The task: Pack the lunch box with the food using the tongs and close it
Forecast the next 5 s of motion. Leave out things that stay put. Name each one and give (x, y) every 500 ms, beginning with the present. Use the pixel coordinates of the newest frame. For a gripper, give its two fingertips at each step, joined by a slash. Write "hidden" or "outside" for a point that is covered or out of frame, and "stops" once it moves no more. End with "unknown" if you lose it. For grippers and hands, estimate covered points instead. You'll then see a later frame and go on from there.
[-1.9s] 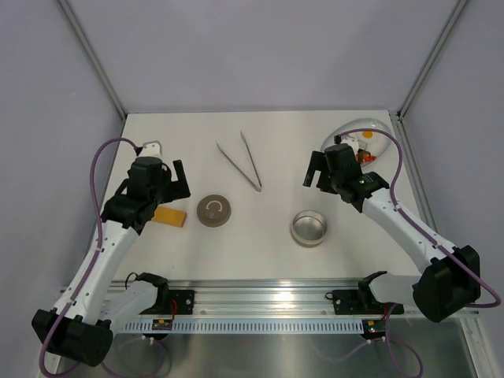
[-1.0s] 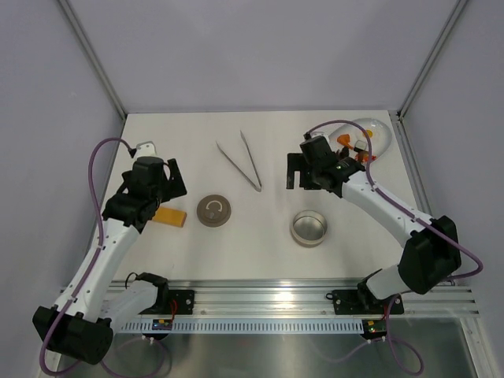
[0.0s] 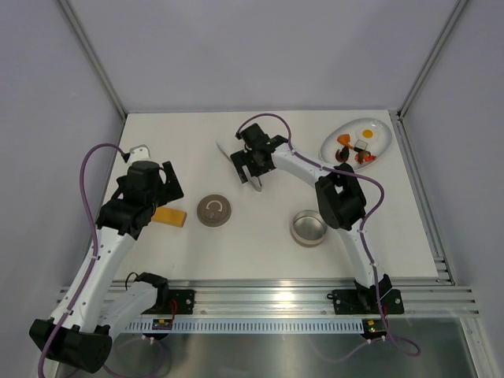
metal tongs: (243, 163) (243, 163) (245, 164) (274, 162) (322, 158) (358, 158) (362, 159) (361, 157) (356, 155) stops
robot's right gripper: (244, 181)/(264, 172) (238, 174)/(257, 165) (240, 170)/(252, 165) (252, 164)/(257, 162) (318, 145)/(323, 145) (358, 160)/(365, 162) (355, 160)/(365, 162) (353, 158)/(364, 161) (348, 155)/(359, 158) stops

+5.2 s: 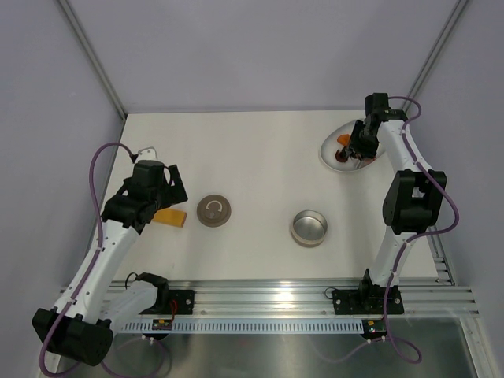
round metal lunch box: (309, 228) (309, 228) (309, 228) (309, 228) (309, 228) (310, 227) (318, 220) (324, 216) (324, 216) (324, 216) (317, 197)
robot's left gripper: (152, 200)/(181, 192) (153, 200)/(182, 192) (153, 201)/(182, 192) (177, 202)/(206, 199) (257, 233)/(279, 245) (294, 248)/(311, 264) (300, 227)/(317, 239) (306, 207)/(325, 215) (299, 219)/(320, 233) (299, 233)/(324, 243) (303, 215)/(329, 219)
robot's right gripper: (348, 155)/(358, 159) (345, 160)/(356, 164) (346, 166)/(353, 169) (351, 159)/(357, 161) (351, 160)/(357, 162) (352, 158)/(358, 161) (353, 158)/(358, 160) (354, 156)/(360, 159) stops

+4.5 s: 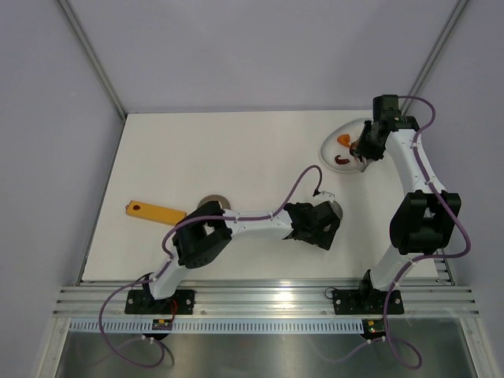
metal tongs: (358, 157) (358, 157) (357, 158) (348, 159) (324, 176) (322, 183) (323, 180) (326, 168) (332, 157) (347, 159) (342, 160)
round metal lunch box: (324, 216) (317, 197) (310, 180) stops
black spiky food piece: (353, 150) (353, 150) (352, 150) (339, 151) (309, 167) (308, 174) (307, 177) (307, 180) stops
robot's left gripper: (300, 232)/(325, 242) (302, 213)/(328, 216) (292, 198)/(317, 202) (267, 179)/(294, 182) (233, 188)/(260, 188) (230, 192)/(257, 193) (229, 194)/(257, 194) (228, 196)/(256, 196) stops
robot's right gripper: (357, 156)/(363, 158) (357, 156)/(363, 159) (357, 158)/(363, 160) (341, 158)/(347, 160) (319, 179)/(325, 180) (317, 186)/(323, 187) (317, 192)/(326, 193) (315, 186)/(326, 188) (332, 157)/(344, 160) (341, 162)/(354, 165) (336, 166)/(349, 168)

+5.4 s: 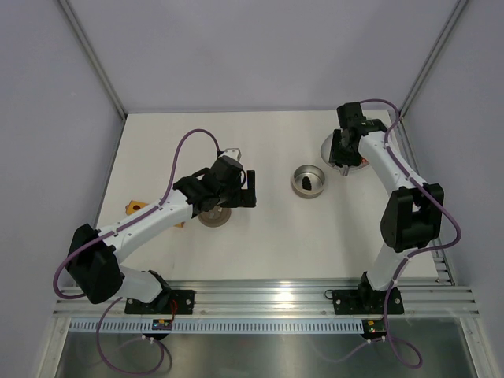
metal tongs: (341, 159) (342, 158) (341, 157) (333, 167) (323, 187) (321, 188) (324, 177) (335, 160) (353, 153) (370, 146) (367, 157)
dark red curved food piece: hidden hidden hidden (325, 156) (310, 177) (304, 180) (299, 181) stops
robot's right gripper: (335, 164)/(346, 166) (338, 163)/(344, 163) (338, 158)/(344, 159) (325, 170)/(330, 171) (318, 190)/(323, 191) (313, 192)/(323, 193) (316, 178)/(326, 179) (341, 159)/(351, 162) (361, 157)/(370, 161) (367, 148)/(375, 152) (364, 156)/(374, 161)

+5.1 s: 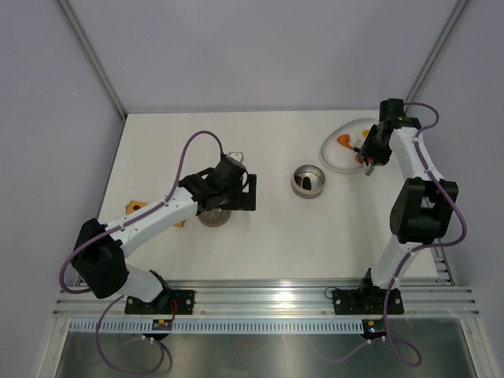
metal tongs: (367, 158) (365, 161) (364, 162) (363, 162) (359, 163) (349, 161) (337, 164) (329, 179) (328, 188) (330, 181) (323, 175)
brown toy mushroom: (361, 157) (361, 157) (360, 158) (359, 159) (355, 158) (344, 154) (329, 150) (319, 165) (316, 180) stops
robot's right gripper: (363, 160)/(373, 164) (360, 164)/(369, 169) (357, 162)/(367, 167) (356, 164)/(366, 169) (353, 167)/(360, 170) (343, 165)/(349, 167) (331, 160)/(337, 162) (322, 186)/(328, 187) (318, 189)/(330, 192) (322, 185)/(333, 187) (324, 177)/(333, 178)

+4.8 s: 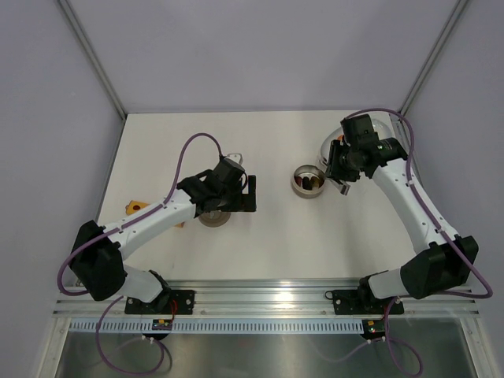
metal tongs: (333, 174) (311, 176) (286, 178) (263, 186) (255, 187) stops
robot's left gripper: (228, 205)/(255, 206) (228, 195)/(256, 196) (226, 177)/(255, 176) (207, 174)/(236, 169) (205, 174)/(234, 170) (205, 186)/(234, 185) (203, 202)/(227, 205) (204, 212)/(225, 214) (203, 210)/(222, 212) (204, 212)/(222, 213) (207, 210)/(221, 211)
robot's right gripper: (326, 177)/(335, 178) (319, 177)/(328, 178) (279, 181)/(286, 180) (254, 186)/(265, 183) (247, 182)/(268, 177) (282, 170)/(307, 168) (334, 178)/(362, 183) (333, 183)/(361, 188) (331, 185)/(358, 189) (329, 187)/(356, 191) (327, 188)/(354, 192)

